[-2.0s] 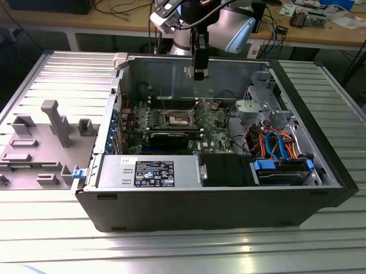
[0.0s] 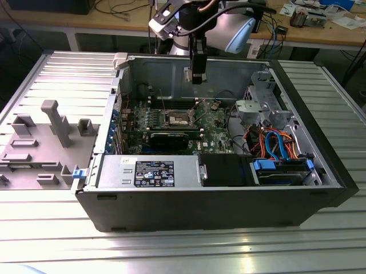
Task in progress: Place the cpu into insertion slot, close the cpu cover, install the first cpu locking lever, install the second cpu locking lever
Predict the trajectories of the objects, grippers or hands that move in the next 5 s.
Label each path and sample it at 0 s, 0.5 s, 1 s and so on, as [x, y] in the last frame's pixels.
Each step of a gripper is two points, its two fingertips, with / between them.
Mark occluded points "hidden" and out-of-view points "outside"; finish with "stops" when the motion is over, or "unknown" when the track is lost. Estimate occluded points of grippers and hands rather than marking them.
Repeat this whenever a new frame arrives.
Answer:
silver CPU chip: [195, 74] [195, 74] [195, 75] [195, 75] [195, 75] [194, 77] [192, 79] [191, 81] stops
gripper: [196, 83]/[195, 72] [196, 84]/[195, 73] [196, 84]/[195, 73] [196, 84]/[195, 73] [196, 85]/[195, 74] [196, 85]/[195, 74] [196, 87]/[194, 76] [192, 89]/[191, 78] stops

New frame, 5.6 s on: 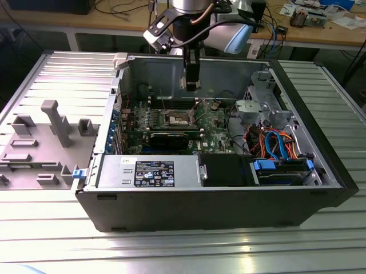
silver CPU chip: [190, 83] [189, 84] [188, 86] [188, 87] [187, 88] [187, 90] [187, 91] stops
gripper: [191, 90]/[189, 79] [188, 94]/[187, 83] [188, 94]/[187, 83] [188, 94]/[187, 83] [188, 95]/[187, 84] [187, 98]/[186, 87] stops

